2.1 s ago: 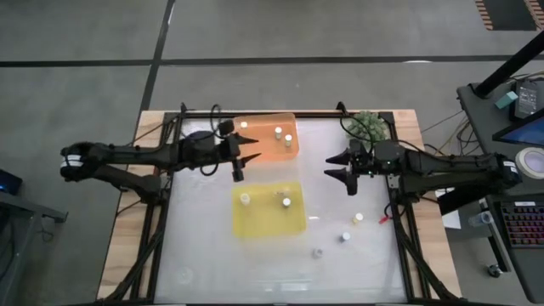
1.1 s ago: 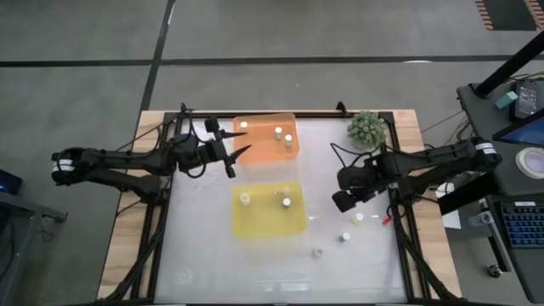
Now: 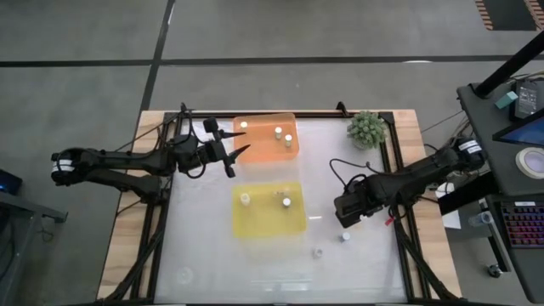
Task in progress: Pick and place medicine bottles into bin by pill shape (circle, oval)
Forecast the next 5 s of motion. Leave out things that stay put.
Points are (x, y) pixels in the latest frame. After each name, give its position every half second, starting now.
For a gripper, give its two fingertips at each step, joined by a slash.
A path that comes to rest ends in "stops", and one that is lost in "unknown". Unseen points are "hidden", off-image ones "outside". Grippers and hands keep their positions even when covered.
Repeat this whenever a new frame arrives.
robot's left gripper: (245, 132)/(249, 143) (245, 133)/(249, 143) (245, 132)/(249, 143) (245, 133)/(249, 143) (240, 128)/(244, 138) (234, 125)/(239, 135) stops
robot's right gripper: (353, 221)/(363, 215) (350, 223)/(360, 217) (354, 223)/(360, 218) (355, 222)/(360, 218) (352, 207)/(357, 204) (322, 182)/(326, 177) (294, 161)/(296, 155) (279, 138)/(280, 132) (274, 135)/(275, 129) (272, 141)/(273, 136) (270, 142)/(271, 136)

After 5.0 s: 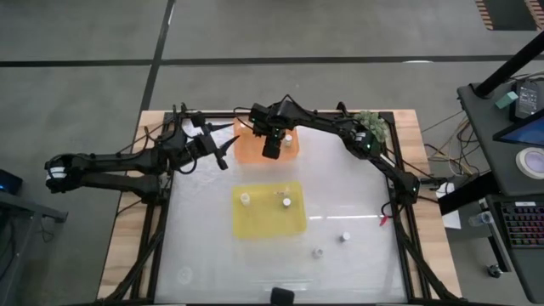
robot's left gripper: (233, 123)/(238, 133) (233, 123)/(238, 133) (233, 123)/(238, 133) (233, 123)/(238, 133) (233, 123)/(238, 133) (233, 123)/(238, 133) (233, 123)/(238, 133) (233, 123)/(238, 133) (234, 124)/(239, 135) (239, 133)/(242, 143) (266, 143)/(269, 154)
robot's right gripper: (270, 142)/(271, 136) (267, 140)/(268, 135) (263, 141)/(265, 135) (264, 141)/(265, 135) (262, 140)/(264, 131) (268, 139)/(270, 131) (273, 153)/(274, 145) (293, 180)/(294, 173) (305, 183)/(305, 174) (322, 179)/(321, 169) (340, 175)/(340, 165)

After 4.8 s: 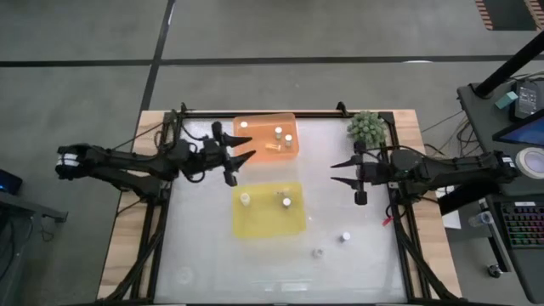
robot's left gripper: (250, 138)/(253, 149) (289, 154)/(292, 165) (310, 179)/(313, 191) (305, 203)/(307, 215) (310, 220)/(313, 231) (317, 231)/(318, 242) (323, 246)/(322, 257) (324, 247)/(322, 266) (323, 247)/(321, 265) stops
robot's right gripper: (333, 176)/(332, 167) (351, 178)/(351, 168) (358, 178)/(358, 168) (354, 185)/(353, 175) (352, 187)/(350, 178) (351, 187)/(350, 178) stops

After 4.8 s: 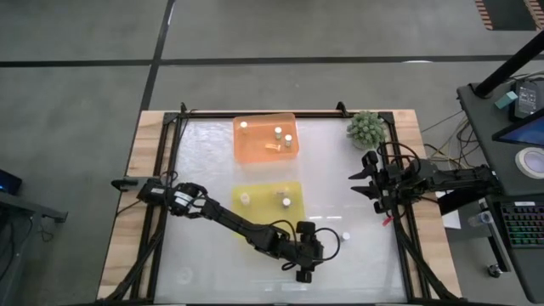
clear medicine bottle: hidden hidden hidden hidden (284, 216) (274, 205) (267, 203) (266, 202) hidden hidden hidden
robot's left gripper: (323, 250)/(322, 262) (323, 252)/(323, 260) (321, 246)/(320, 254) (313, 238)/(312, 247) (292, 217)/(293, 225) (274, 201)/(279, 208) (266, 198)/(271, 203) (265, 195)/(271, 200) stops

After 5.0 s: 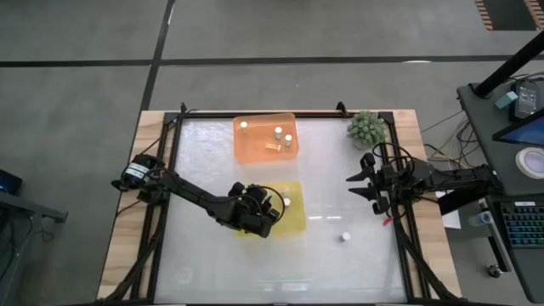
robot's left gripper: (265, 193)/(271, 197) (265, 193)/(270, 197) (265, 193)/(270, 198) (265, 194)/(270, 198) (265, 195)/(271, 199) (264, 194)/(272, 200) (266, 188)/(274, 196) (275, 203)/(275, 217) (256, 180)/(257, 194) (243, 159)/(247, 172) (243, 159)/(246, 172)
robot's right gripper: (346, 191)/(344, 183) (346, 191)/(344, 183) (346, 191)/(344, 183) (346, 191)/(344, 183) (346, 191)/(344, 183) (346, 191)/(344, 183) (346, 191)/(344, 183) (343, 194)/(341, 187) (344, 184)/(341, 177) (334, 180)/(333, 175) (327, 197)/(331, 194)

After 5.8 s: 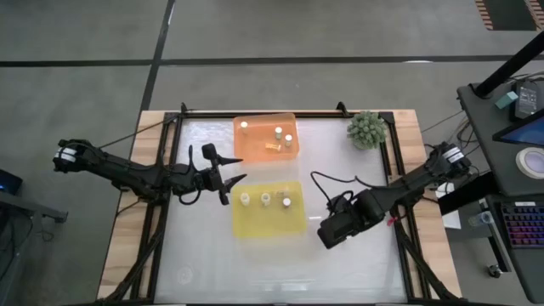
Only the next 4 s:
robot's right gripper: (337, 237)/(343, 233) (336, 242)/(347, 237) (339, 239)/(355, 232) (336, 245)/(349, 238) (339, 245)/(350, 240) (341, 244)/(347, 241) (342, 247)/(347, 244) (324, 228)/(329, 225) (302, 213)/(306, 209)

